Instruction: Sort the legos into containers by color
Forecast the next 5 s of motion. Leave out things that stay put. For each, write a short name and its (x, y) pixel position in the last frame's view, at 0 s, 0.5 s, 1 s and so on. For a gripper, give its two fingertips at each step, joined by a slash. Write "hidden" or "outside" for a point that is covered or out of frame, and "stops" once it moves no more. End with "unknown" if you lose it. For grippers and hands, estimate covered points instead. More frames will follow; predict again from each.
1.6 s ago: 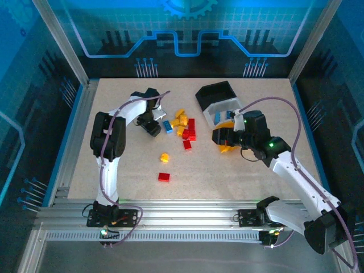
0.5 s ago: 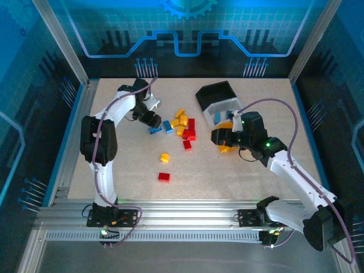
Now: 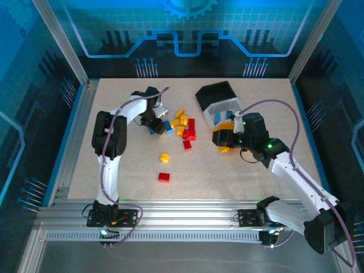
blue lego brick: (155, 130) (158, 125) (170, 118) (217, 104) (220, 115) (221, 117) stops
robot's left gripper: (151, 128)/(160, 133) (154, 127)/(158, 129) (167, 110)/(170, 109) (215, 101)/(218, 98) (216, 105)/(223, 99) (204, 113)/(218, 105) (157, 129)/(173, 120) (159, 130)/(172, 125) (159, 130)/(170, 126) (157, 132)/(171, 127) (153, 129)/(166, 122)
robot's right gripper: (214, 135)/(225, 136) (215, 135)/(226, 135) (223, 130)/(234, 132) (233, 129)/(244, 132) (235, 130)/(246, 133) (234, 132)/(245, 135) (231, 134)/(241, 137) (231, 137)/(241, 140) (230, 137)/(241, 140) (226, 139)/(236, 142) (223, 139)/(234, 142)

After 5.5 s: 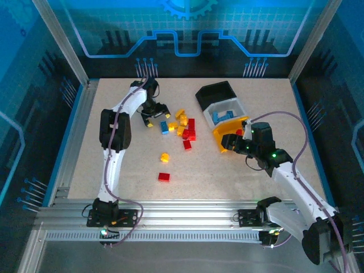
blue lego brick: (164, 127) (161, 129) (159, 131) (170, 121) (204, 108) (217, 103) (219, 107) (221, 114) stops
robot's left gripper: (153, 125)/(166, 118) (153, 128)/(166, 125) (155, 129)/(160, 128) (165, 124)/(170, 121) (199, 106)/(202, 102) (213, 102)/(215, 97) (215, 105)/(218, 96) (212, 107)/(217, 98) (161, 117)/(175, 105) (127, 140)/(144, 127) (121, 149)/(138, 137)
robot's right gripper: (223, 139)/(234, 141) (223, 139)/(233, 141) (224, 138)/(234, 141) (227, 137)/(238, 140) (232, 137)/(242, 140) (235, 141)/(245, 145) (235, 143)/(246, 146) (235, 144)/(245, 148) (202, 148)/(214, 145) (162, 183)/(166, 171) (162, 182)/(166, 169)

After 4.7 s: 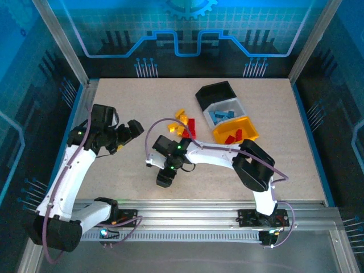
robot's left gripper: (123, 144)/(140, 131) (120, 151)/(137, 138) (121, 151)/(138, 138) (125, 150)/(142, 137) (147, 145)/(164, 135) (159, 142)/(176, 133) (158, 143)/(176, 134) (158, 146)/(175, 137) (158, 153)/(177, 151) (145, 151)/(163, 142) (138, 157)/(155, 147)
robot's right gripper: (161, 183)/(165, 171) (162, 182)/(166, 170) (164, 175)/(166, 170) (182, 154)/(185, 151) (221, 121)/(226, 120) (234, 125)/(239, 126) (233, 127)/(237, 128) (232, 126)/(239, 128) (233, 122)/(242, 124) (196, 149)/(206, 147) (179, 146)/(189, 143)

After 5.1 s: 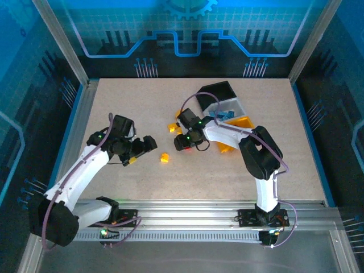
red lego brick: (187, 145) (187, 145) hidden hidden hidden hidden (224, 138) stops
small yellow lego brick: (165, 158) (165, 158) (165, 158) (165, 158) (165, 158) (165, 158) (165, 158) (165, 158) (165, 158) (169, 145) (193, 109)
robot's left gripper: (137, 158)/(154, 148) (134, 162)/(152, 152) (134, 162)/(152, 152) (136, 163)/(154, 153) (154, 163)/(173, 159) (154, 165)/(173, 162) (158, 159)/(175, 158) (161, 158)/(173, 158) (162, 159)/(168, 159) (166, 149)/(171, 146) (193, 107)/(196, 102)
robot's right gripper: (179, 146)/(189, 143) (181, 148)/(191, 144) (187, 146)/(192, 144) (196, 141)/(199, 140) (231, 126)/(234, 127) (232, 130)/(241, 132) (234, 129)/(244, 130) (234, 134)/(244, 136) (233, 133)/(242, 135) (234, 141)/(242, 143) (233, 159)/(241, 162)

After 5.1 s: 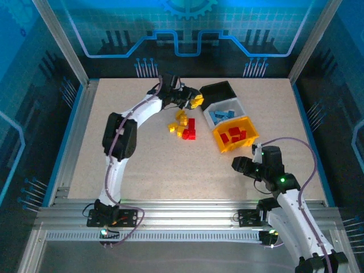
small yellow lego brick: (198, 101) (215, 96) (221, 96) stops
yellow lego brick: (173, 126) (173, 126) (173, 126) (173, 126) (173, 126) (173, 126) (173, 126) (173, 127) (171, 129) (169, 131) (168, 133)
robot's left gripper: (198, 103)/(201, 98) (214, 99)/(216, 92) (215, 100)/(217, 89) (207, 104)/(213, 93) (174, 110)/(188, 106) (171, 118)/(183, 117) (178, 119)/(189, 117) (180, 118)/(189, 117) (178, 122)/(185, 121) (175, 126)/(181, 125) (181, 114)/(185, 110)
robot's right gripper: (233, 162)/(240, 165) (231, 164)/(240, 167) (230, 161)/(239, 163) (227, 161)/(236, 163) (218, 162)/(228, 162) (216, 158)/(226, 158) (215, 156)/(225, 157) (215, 156)/(224, 156) (212, 154)/(222, 154) (210, 150)/(220, 150) (223, 128)/(233, 130)

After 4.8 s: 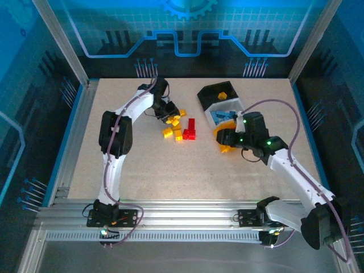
yellow lego brick: (175, 121) (198, 103) (213, 93) (214, 92) (214, 98) hidden hidden hidden (214, 98) stops
small red lego brick: (185, 134) (185, 134) (185, 134) (185, 134) (185, 134) (185, 134) (185, 134) (185, 134) (185, 134) (186, 134) (205, 126)
robot's left gripper: (173, 121)/(178, 118) (196, 102)/(199, 97) (212, 96)/(213, 90) (213, 95)/(214, 84) (211, 98)/(212, 87) (186, 99)/(189, 87) (140, 117)/(152, 109) (127, 139)/(141, 133) (126, 142)/(140, 136) (124, 145)/(139, 138) (133, 152)/(146, 143)
robot's right gripper: (218, 135)/(227, 136) (224, 128)/(233, 131) (224, 143)/(233, 144) (225, 143)/(234, 145) (223, 145)/(232, 147) (210, 141)/(219, 143) (184, 128)/(194, 131) (181, 129)/(191, 131) (181, 131)/(189, 133) (183, 133)/(187, 134) (194, 122)/(197, 123)

